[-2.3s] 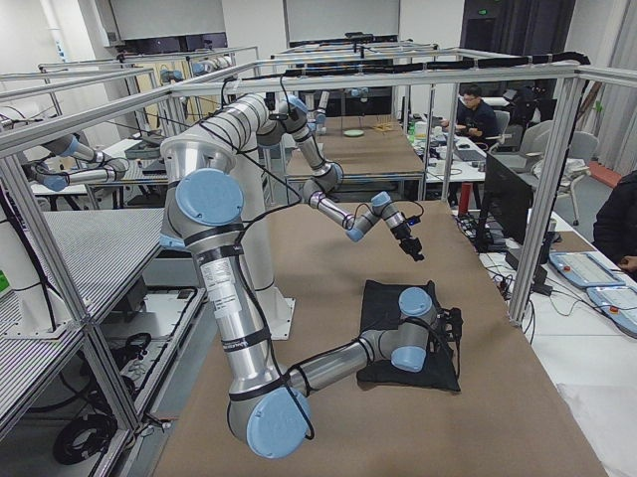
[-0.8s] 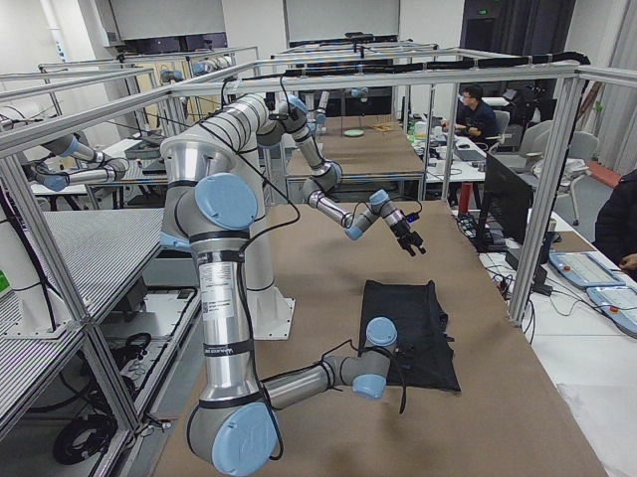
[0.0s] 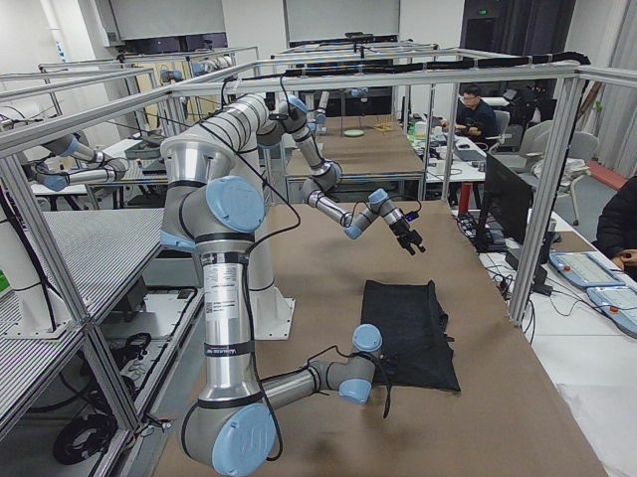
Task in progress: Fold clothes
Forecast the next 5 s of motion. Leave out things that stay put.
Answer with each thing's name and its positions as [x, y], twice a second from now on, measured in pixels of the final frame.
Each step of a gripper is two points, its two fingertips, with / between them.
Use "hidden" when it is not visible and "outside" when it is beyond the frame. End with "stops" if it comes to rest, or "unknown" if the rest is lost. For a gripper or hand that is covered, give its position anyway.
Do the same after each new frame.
black shirt: [407, 335] [407, 335] [403, 335] [390, 335] [379, 335] [372, 334] [365, 333] stops
left gripper: [385, 376]/[383, 359] [379, 375]/[377, 363] [371, 365]/[370, 362] [354, 350]/[353, 346] [344, 340]/[343, 334] [344, 336]/[343, 327] [344, 333]/[343, 321] [351, 331]/[350, 317] [364, 329]/[361, 316] stops
right gripper: [413, 254]/[424, 250] [410, 251]/[421, 247] [409, 251]/[419, 247] [407, 250]/[417, 246] [403, 251]/[412, 247] [394, 253]/[404, 251] [386, 256]/[396, 255] [377, 263]/[386, 263] [367, 272]/[375, 274] [371, 278]/[376, 278] [375, 282]/[378, 281]

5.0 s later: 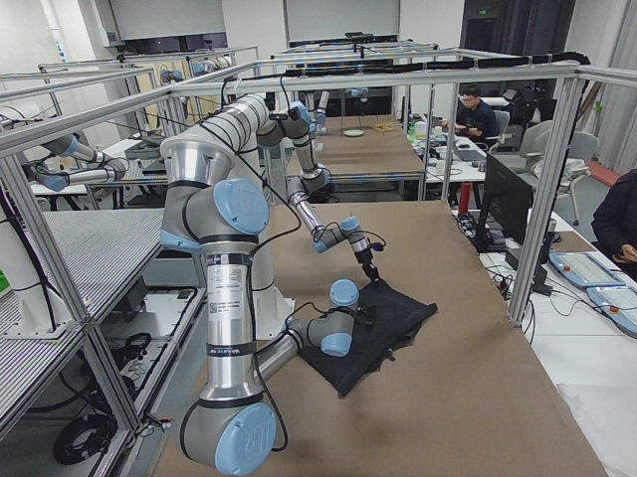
black shirt: [362, 333] [372, 327] [381, 322] [392, 318] [404, 317] stops
left gripper: [365, 331]/[362, 318] [364, 330]/[362, 317] [363, 329]/[361, 316] [362, 329]/[360, 316] [360, 328]/[358, 315] [363, 325]/[362, 314] [369, 321]/[367, 313] [374, 317]/[373, 311] [395, 321]/[394, 317] [412, 332]/[412, 329] [420, 345]/[419, 342]
right gripper: [375, 282]/[378, 281] [392, 280]/[395, 279] [408, 278]/[411, 277] [425, 278]/[428, 277] [444, 281]/[447, 280] [449, 280]/[452, 279] [448, 277]/[450, 275] [446, 274]/[449, 272] [436, 264]/[439, 263] [429, 256]/[432, 255] [428, 253]/[431, 252]

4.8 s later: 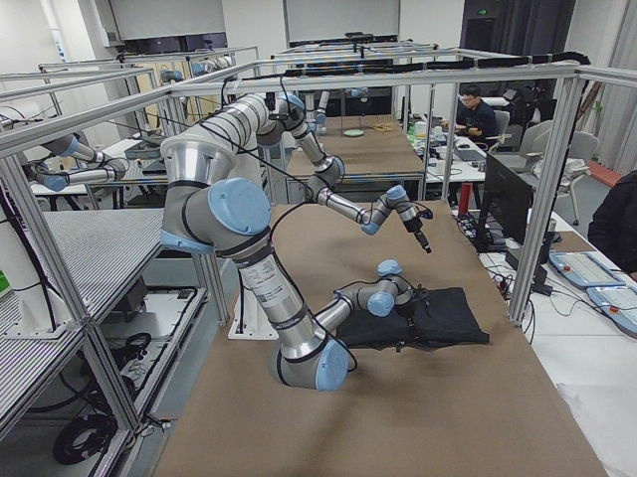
left gripper: [418, 343]/[417, 340] [422, 348]/[421, 345] [428, 350]/[426, 348] [434, 353]/[432, 350] [438, 352]/[436, 350] [440, 349]/[438, 347] [444, 347]/[442, 345] [450, 351]/[448, 349] [450, 352]/[448, 350] [445, 350]/[443, 348] [440, 348]/[438, 346]
right gripper: [428, 252]/[431, 251] [429, 253]/[432, 252] [430, 254]/[433, 252] [431, 254]/[433, 252] [432, 255]/[435, 253] [433, 255]/[436, 254] [435, 256]/[437, 254] [436, 256]/[439, 255] stops

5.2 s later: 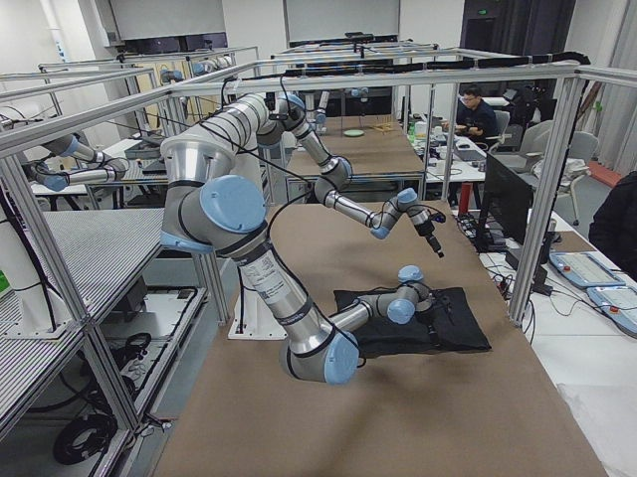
left gripper: [438, 347]/[436, 345] [437, 356]/[435, 354] [437, 366]/[435, 363] [437, 376]/[436, 373] [424, 367]/[423, 364] [411, 357]/[410, 354] [399, 348]/[397, 345] [398, 363]/[397, 360] [397, 378]/[396, 375] [387, 362]/[386, 359] [375, 342]/[374, 339]

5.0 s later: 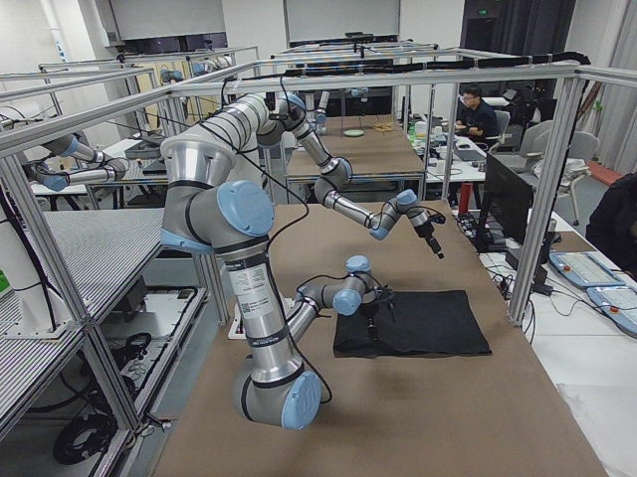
left gripper: [375, 342]/[374, 339] [372, 351]/[371, 348] [373, 360]/[371, 357] [374, 369]/[372, 366] [366, 355]/[365, 350] [363, 340]/[361, 330] [359, 341]/[358, 329] [355, 347]/[354, 334] [348, 349]/[347, 338] [340, 350]/[340, 343] [340, 343]/[340, 339]

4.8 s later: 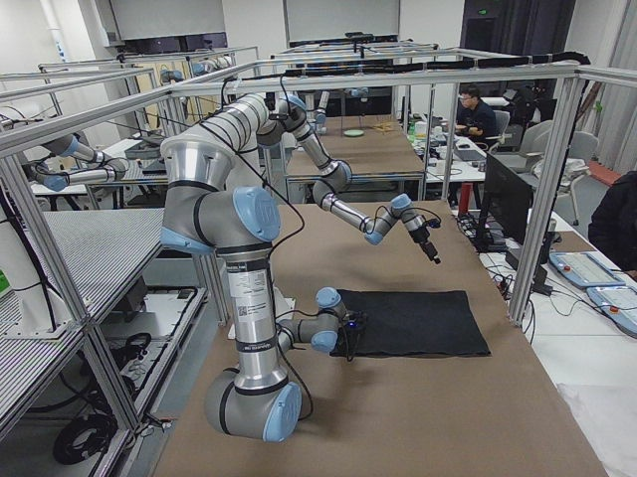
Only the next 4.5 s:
left gripper: [338, 349]/[338, 345] [343, 337]/[343, 333] [345, 330]/[345, 326] [346, 324]/[346, 320] [347, 321]/[347, 317] stops
right gripper: [437, 263]/[440, 261] [436, 264]/[440, 262] [425, 263]/[430, 262] [411, 261]/[419, 261] [392, 263]/[401, 263] [367, 269]/[375, 269] [352, 275]/[359, 274] [346, 279]/[353, 279] [342, 283]/[349, 282] [338, 287]/[345, 286]

